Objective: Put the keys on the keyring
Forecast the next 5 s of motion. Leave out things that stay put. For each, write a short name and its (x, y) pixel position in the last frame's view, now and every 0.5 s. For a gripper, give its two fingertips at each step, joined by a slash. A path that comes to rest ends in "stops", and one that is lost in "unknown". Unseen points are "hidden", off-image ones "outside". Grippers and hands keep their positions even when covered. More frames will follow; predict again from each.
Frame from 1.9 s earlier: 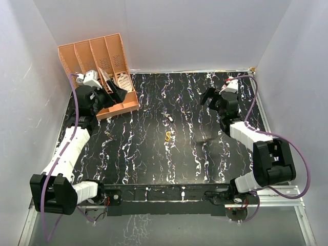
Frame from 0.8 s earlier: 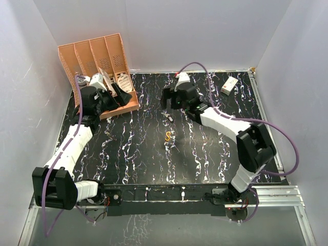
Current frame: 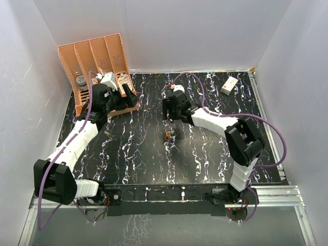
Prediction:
robot's left gripper: (125, 101)/(139, 98) (132, 103)/(147, 102) (147, 115)/(162, 116) (156, 129)/(169, 130) (162, 131)/(172, 132) (162, 132)/(171, 133) (163, 134)/(172, 135) (164, 135)/(172, 136) (165, 136)/(171, 136) (166, 136)/(170, 136) (168, 135)/(170, 135)
robot's right gripper: (164, 116)/(177, 114) (163, 123)/(177, 121) (185, 102)/(200, 103) (190, 98)/(206, 101) stops

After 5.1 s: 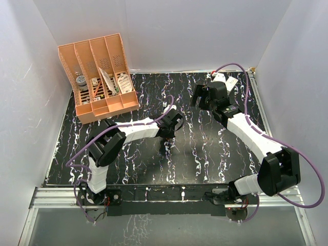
orange S-shaped keyring clip: (168, 136) (169, 136) (189, 136) (192, 136) (192, 136) (192, 136) (192, 136) (191, 136) (186, 137) (174, 139) (165, 139)
robot's left gripper: (168, 135)/(170, 135) (167, 135)/(170, 135) (166, 133)/(167, 134) (161, 131)/(169, 132) (148, 112)/(166, 112) (142, 116)/(161, 116) (141, 116)/(160, 116) (141, 117)/(159, 116) (140, 117)/(158, 117) (136, 117)/(155, 116) (131, 114)/(150, 112)
robot's right gripper: (191, 99)/(207, 102) (192, 99)/(207, 102) (192, 100)/(208, 102) (192, 102)/(208, 104) (189, 121)/(204, 122) (186, 131)/(201, 132) (183, 136)/(198, 136) (181, 135)/(195, 136) (173, 137)/(187, 137) (161, 138)/(175, 138) (151, 138)/(166, 137)

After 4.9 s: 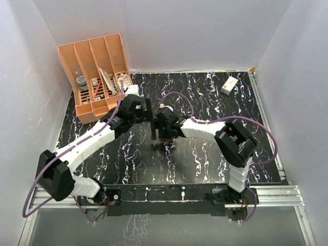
robot's left gripper: (132, 115)/(151, 114) (129, 115)/(148, 113) (135, 122)/(151, 119) (153, 135)/(169, 136) (153, 137)/(169, 138) (154, 136)/(168, 137) (155, 137)/(169, 139) (154, 139)/(167, 141) (152, 139)/(166, 141) (150, 139)/(163, 141) (149, 139)/(162, 141)
robot's right gripper: (152, 138)/(167, 137) (155, 135)/(171, 134) (174, 110)/(190, 112) (184, 109)/(201, 111) (188, 106)/(204, 109) stops

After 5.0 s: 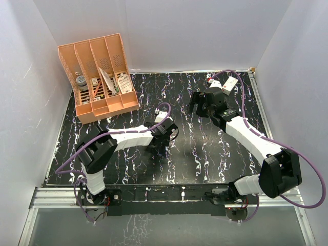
robot's left gripper: (149, 139)/(162, 141) (152, 139)/(164, 142) (155, 137)/(167, 140) (155, 137)/(166, 139) (154, 137)/(165, 139) (155, 137)/(164, 139) (156, 137)/(164, 138) (157, 137)/(164, 138) (160, 137)/(161, 137) (160, 137)/(161, 137) (157, 137)/(158, 137)

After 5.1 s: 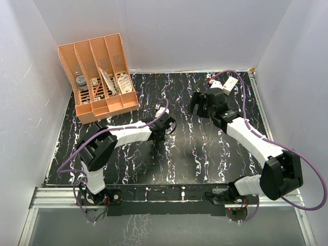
robot's left gripper: (156, 136)/(157, 136) (153, 132)/(154, 132) (148, 128)/(149, 128) (147, 123)/(148, 123) (145, 122)/(146, 122) (143, 123)/(144, 123) stops
robot's right gripper: (188, 108)/(204, 110) (188, 108)/(204, 111) (184, 110)/(199, 112) (173, 116)/(184, 115) (167, 114)/(174, 115) (166, 117)/(172, 118) (165, 116)/(171, 117) (166, 117)/(171, 117) (167, 116)/(170, 117) (168, 116)/(170, 116) (170, 114)/(171, 114)

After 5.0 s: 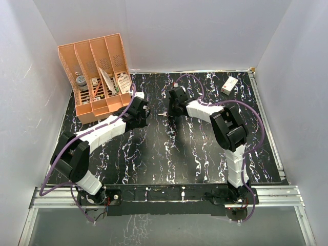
silver key with black tag: (166, 115) (171, 115) (165, 119) (161, 122) (158, 123) (155, 123) (154, 122) stops
robot's left gripper: (141, 123)/(142, 123) (142, 123)/(142, 123) (144, 118)/(145, 118) (146, 117)/(147, 117) (148, 119)/(149, 119) stops
robot's right gripper: (170, 114)/(171, 115) (172, 111)/(173, 111) (166, 114)/(167, 114) (162, 118)/(163, 118) (159, 117)/(160, 116) (156, 118)/(157, 118) stops

